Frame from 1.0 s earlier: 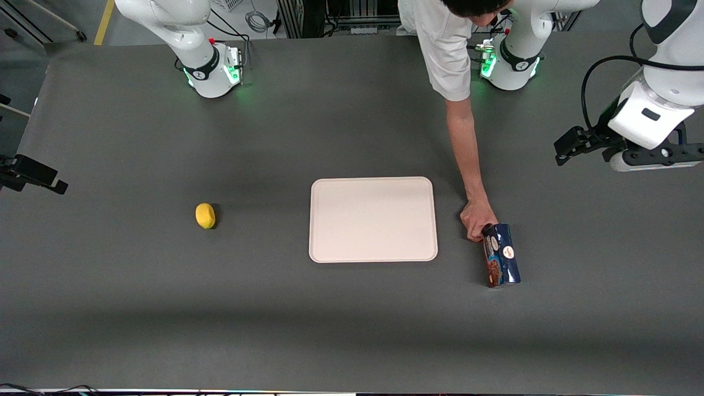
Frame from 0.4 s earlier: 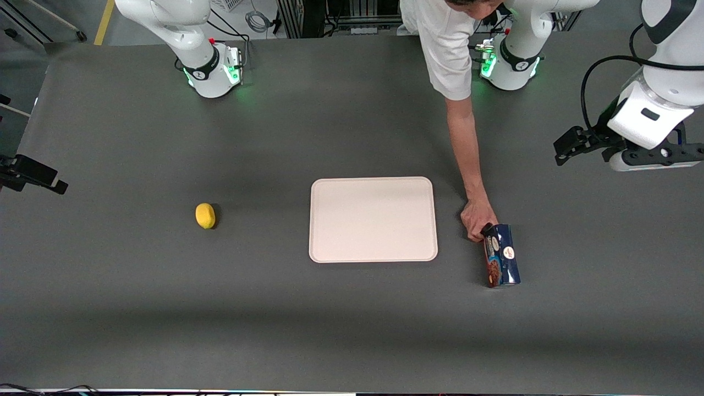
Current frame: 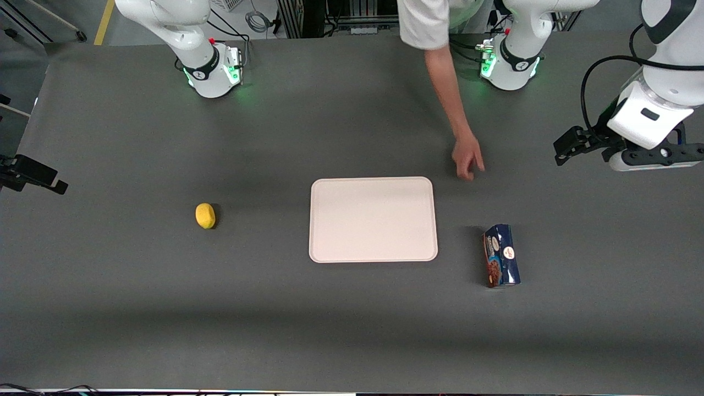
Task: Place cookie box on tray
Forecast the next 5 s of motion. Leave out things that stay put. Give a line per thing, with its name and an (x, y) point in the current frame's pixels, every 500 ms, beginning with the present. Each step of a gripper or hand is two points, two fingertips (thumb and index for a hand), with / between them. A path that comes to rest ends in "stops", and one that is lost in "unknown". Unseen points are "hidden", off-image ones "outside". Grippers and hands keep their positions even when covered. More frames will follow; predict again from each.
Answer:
right gripper: (559, 163)/(606, 157) (558, 163)/(605, 157) (558, 163)/(605, 157) (557, 161)/(605, 156) (559, 156)/(608, 152) (562, 155)/(610, 150) (563, 154)/(611, 150) (561, 155)/(610, 151) (559, 158)/(607, 153) (551, 165)/(596, 162) (530, 182)/(569, 182)
human hand: (483, 171)/(471, 180) (438, 27)/(434, 34) outside outside (392, 11)/(386, 17) outside outside outside outside outside outside

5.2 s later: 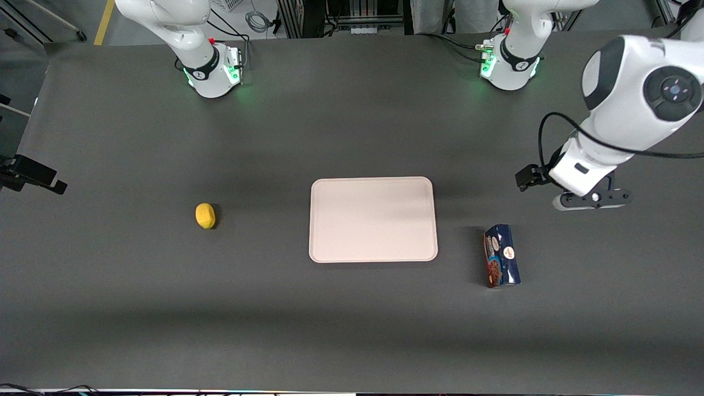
blue cookie box: (502, 255) (502, 255) (502, 255) (502, 255) (502, 255) (502, 255) (501, 256) (503, 259) (519, 254) (510, 234) (458, 221)
right gripper: (521, 189)/(558, 190) (505, 216)/(537, 218) (487, 230)/(518, 233) (484, 236)/(513, 240) (481, 243)/(511, 247) (479, 247)/(510, 251) (483, 247)/(509, 252) (489, 248)/(512, 254) (503, 239)/(531, 245) (494, 218)/(524, 223) (442, 207)/(468, 211)

